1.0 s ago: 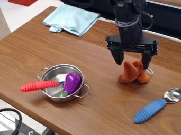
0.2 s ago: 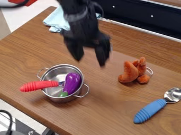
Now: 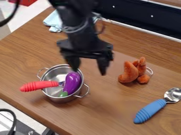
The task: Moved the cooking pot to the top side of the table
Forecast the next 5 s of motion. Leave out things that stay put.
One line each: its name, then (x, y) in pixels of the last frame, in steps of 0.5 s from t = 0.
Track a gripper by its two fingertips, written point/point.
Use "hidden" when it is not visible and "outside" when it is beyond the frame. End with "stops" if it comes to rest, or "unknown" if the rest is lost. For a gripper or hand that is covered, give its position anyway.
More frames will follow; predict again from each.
small steel pot: (63, 83) (63, 83) (63, 83) (63, 83) (63, 79) (63, 74) (63, 70) (62, 65) (62, 61) (76, 53) (90, 45)
purple toy eggplant: (71, 84) (71, 84) (71, 84) (71, 84) (72, 79) (70, 77) (67, 74) (63, 70) (62, 66) (76, 58) (89, 49)
red-handled utensil: (45, 85) (45, 85) (45, 85) (45, 85) (46, 82) (48, 73) (49, 64) (52, 57) (56, 51) (69, 43) (83, 35)
black robot gripper: (76, 71)/(104, 75) (64, 69)/(89, 60) (64, 77)/(87, 68) (65, 73)/(85, 63) (65, 72)/(83, 62) (71, 70)/(83, 63) (77, 68)/(83, 65) (77, 66)/(83, 66) (78, 64)/(83, 65) (92, 57)/(97, 58) (105, 49)/(110, 51)

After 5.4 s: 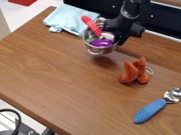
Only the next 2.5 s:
small steel pot: (101, 39) (111, 41) (121, 43) (123, 44) stops
purple toy eggplant: (100, 43) (110, 45) (119, 47) (120, 47) stops
red-handled utensil: (94, 28) (104, 31) (115, 33) (117, 33) stops
black robot gripper: (115, 44)/(120, 45) (125, 46)/(129, 48) (134, 48)/(138, 50) (134, 49)/(143, 53) (130, 43)/(148, 46) (118, 43)/(142, 47)

